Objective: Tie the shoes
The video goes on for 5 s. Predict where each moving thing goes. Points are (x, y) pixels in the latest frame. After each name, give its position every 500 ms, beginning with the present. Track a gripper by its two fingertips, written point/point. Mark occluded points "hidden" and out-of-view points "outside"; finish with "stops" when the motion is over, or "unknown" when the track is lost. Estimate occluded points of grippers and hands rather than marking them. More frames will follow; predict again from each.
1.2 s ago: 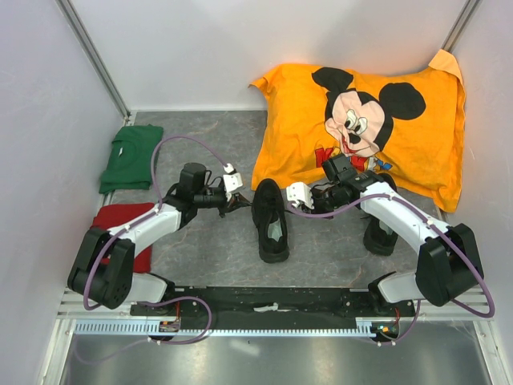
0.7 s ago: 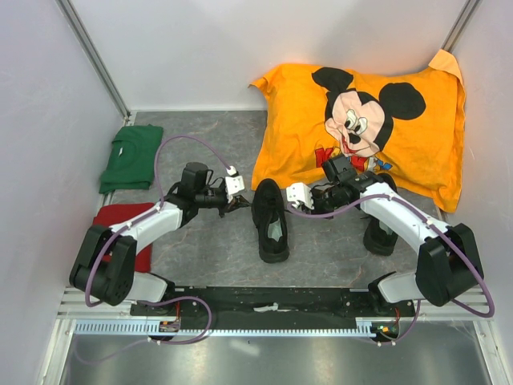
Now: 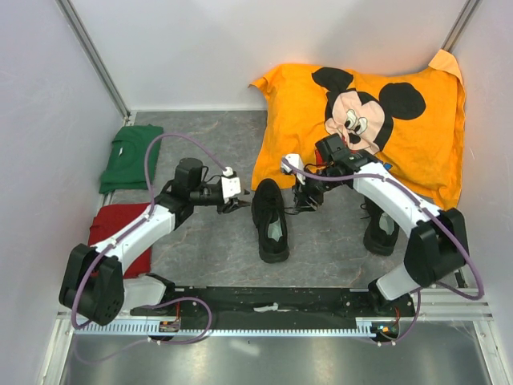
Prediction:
robot's left gripper: (250, 194)/(251, 203) (259, 208)/(259, 217) (262, 206)/(262, 210) (262, 208)/(262, 208) (254, 210)/(254, 210) (243, 221)/(243, 221) (245, 221)/(245, 221) (247, 188)/(247, 201) (263, 194)/(260, 209) (259, 200)/(253, 217) (266, 200)/(261, 215)
robot's right gripper: (294, 211)/(294, 201) (287, 205)/(289, 198) (289, 210)/(289, 201) (287, 210)/(287, 205) (288, 208)/(288, 208) (288, 208)/(288, 207) (287, 203)/(287, 203) (286, 202)/(286, 202) (284, 197)/(284, 197) stops

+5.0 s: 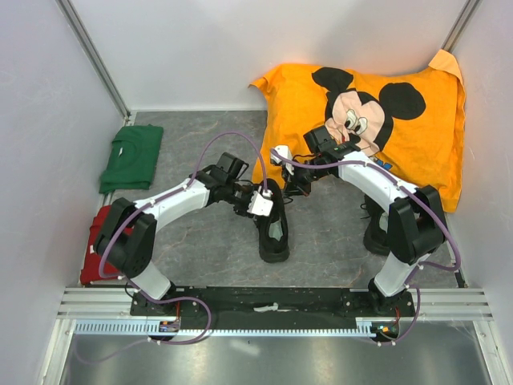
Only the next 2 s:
robot's left gripper: (267, 200)/(262, 214) (262, 208)/(262, 208) (256, 212)/(256, 212) (258, 201)/(255, 214) (234, 137)/(249, 158)
robot's right gripper: (283, 195)/(283, 195) (288, 194)/(288, 194) (296, 202)/(296, 202) (295, 201)/(296, 192) (292, 173)/(306, 156)

